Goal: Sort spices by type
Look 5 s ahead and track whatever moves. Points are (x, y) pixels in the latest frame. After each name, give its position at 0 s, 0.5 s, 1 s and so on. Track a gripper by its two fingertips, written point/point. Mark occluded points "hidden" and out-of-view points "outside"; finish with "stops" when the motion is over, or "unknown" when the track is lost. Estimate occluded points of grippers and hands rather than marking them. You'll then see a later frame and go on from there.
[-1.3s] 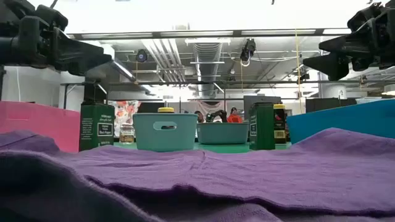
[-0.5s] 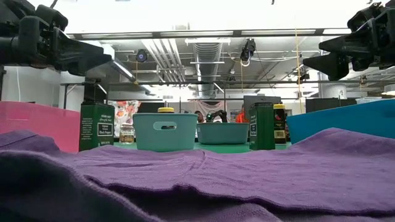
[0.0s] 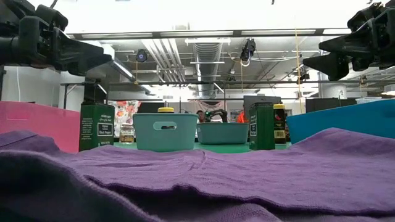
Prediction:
robot's left gripper: (111, 57)/(103, 52) (111, 57)/(103, 52) (111, 57)/(103, 52) (111, 57)/(103, 52) (111, 57)/(103, 51) outside (94, 21)/(93, 2) (114, 13)/outside (132, 15)/outside (118, 6)/outside (110, 3)/outside
robot's right gripper: (319, 57)/(304, 69) (319, 57)/(304, 69) (319, 57)/(304, 69) (315, 25)/(303, 52) outside/(278, 14) (258, 20)/(273, 35) (263, 39)/(279, 47) (262, 41)/(277, 46) (255, 53)/(273, 59) (262, 95)/(281, 95) (263, 110)/(283, 108)

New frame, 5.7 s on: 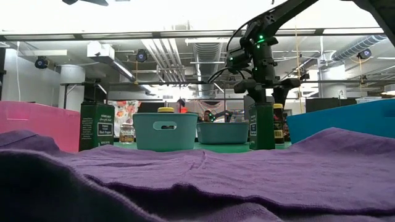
dark spice bottle with yellow lid: (276, 124) (275, 100) (301, 36) (328, 72) (335, 106) (323, 112) (326, 118) (325, 120) stops
robot's left gripper: (109, 5)/outside (113, 4)/outside (119, 4)/outside outside outside (130, 1)/outside (133, 3)/outside (133, 3)/outside (123, 22)/(135, 5) (94, 62)/(114, 54) (97, 86)/(116, 83)
robot's right gripper: (268, 114)/(280, 113) (265, 86)/(275, 87) (299, 25)/(298, 34) (335, 56)/(325, 62) (328, 93)/(329, 95) (312, 97)/(317, 98) (319, 103)/(325, 103) (318, 101)/(329, 101) (275, 66)/(285, 69) (247, 55)/(257, 60) (247, 55)/(258, 61)

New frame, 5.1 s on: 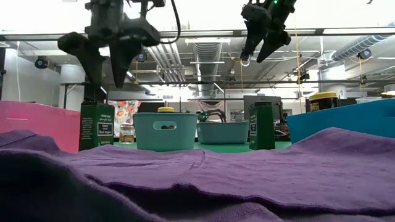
green black pepper tin: (97, 128) (97, 128) (97, 128) (97, 128) (98, 128) (99, 127) (100, 114) (82, 65) (30, 86) (23, 106) (44, 104)
robot's left gripper: (99, 91)/(118, 89) (104, 96)/(124, 92) (98, 102)/(118, 99) (95, 112)/(115, 109) (95, 116)/(111, 114) (98, 125)/(114, 123) (103, 117)/(112, 116) (83, 59)/(91, 56) (25, 87)/(34, 86) (21, 101)/(31, 101) (29, 105)/(39, 105)
robot's right gripper: (247, 55)/(258, 61) (248, 56)/(259, 61) (248, 56)/(259, 61) (248, 56)/(259, 61) (248, 56)/(259, 61) (247, 56)/(258, 61) (248, 56)/(258, 61) (244, 54)/(256, 61) (239, 50)/(253, 59) stops

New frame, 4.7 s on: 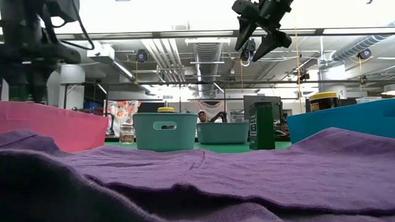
green black pepper tin: (27, 109) (56, 101) (55, 114) (48, 122) hidden hidden hidden hidden hidden hidden hidden
robot's left gripper: (27, 102)/(36, 102) (55, 98)/(65, 96) (53, 111)/(62, 111) (39, 116)/(48, 117) (38, 116)/(54, 117) (35, 103)/(51, 105) (73, 95)/(76, 95) (54, 116)/(54, 116) (54, 119)/(54, 119) (55, 117)/(55, 117) (69, 99)/(69, 99)

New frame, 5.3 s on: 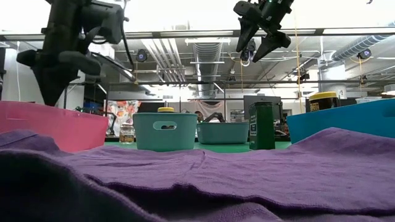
robot's left gripper: (50, 107)/(50, 107) (32, 114)/(32, 114) (60, 100)/(60, 100) (117, 66)/(117, 66) (127, 88)/(127, 88) (128, 99)/(128, 99) (129, 112)/(130, 111) (131, 115)/(130, 114) (130, 122)/(130, 122) (128, 134)/(129, 134) (129, 135)/(130, 134)

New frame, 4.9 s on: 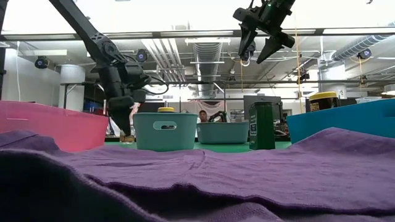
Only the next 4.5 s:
small clear spice jar: (127, 133) (127, 122) (136, 80) (156, 84) (171, 91) (166, 107) (166, 121) (166, 129) stops
robot's left gripper: (129, 135)/(130, 134) (129, 123)/(130, 122) (139, 82)/(138, 77) (160, 81)/(161, 75) (169, 93)/(170, 88) (172, 105)/(172, 102) (170, 123)/(171, 122) (169, 128)/(170, 129) (169, 132)/(170, 134) (172, 127)/(172, 128)
robot's right gripper: (242, 55)/(257, 62) (242, 55)/(257, 62) (242, 55)/(257, 62) (252, 61)/(268, 66) (263, 64)/(280, 68) stops

